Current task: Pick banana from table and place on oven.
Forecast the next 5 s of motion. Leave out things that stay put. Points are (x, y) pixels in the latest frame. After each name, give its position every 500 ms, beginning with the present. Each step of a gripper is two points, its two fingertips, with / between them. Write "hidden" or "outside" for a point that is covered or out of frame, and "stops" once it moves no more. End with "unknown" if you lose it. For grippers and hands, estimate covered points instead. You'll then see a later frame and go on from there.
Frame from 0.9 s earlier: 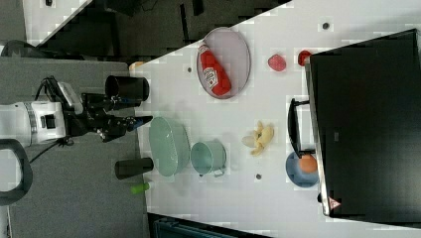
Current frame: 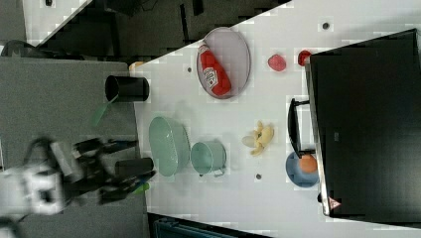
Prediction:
plush peeled banana: (261, 138) (261, 138) (261, 138) (261, 138) (262, 137) (257, 138) (238, 141) (257, 131) (275, 121) (310, 123) (351, 131)
black robot gripper: (138, 143)/(156, 172) (175, 134)/(192, 160) (212, 126)/(227, 147) (235, 131)/(249, 149) (246, 141)/(257, 153) (241, 141)/(247, 148) (222, 144)/(228, 151) (236, 135)/(243, 144) (251, 125)/(259, 136) (286, 126)/(298, 141) (332, 131)/(349, 150)

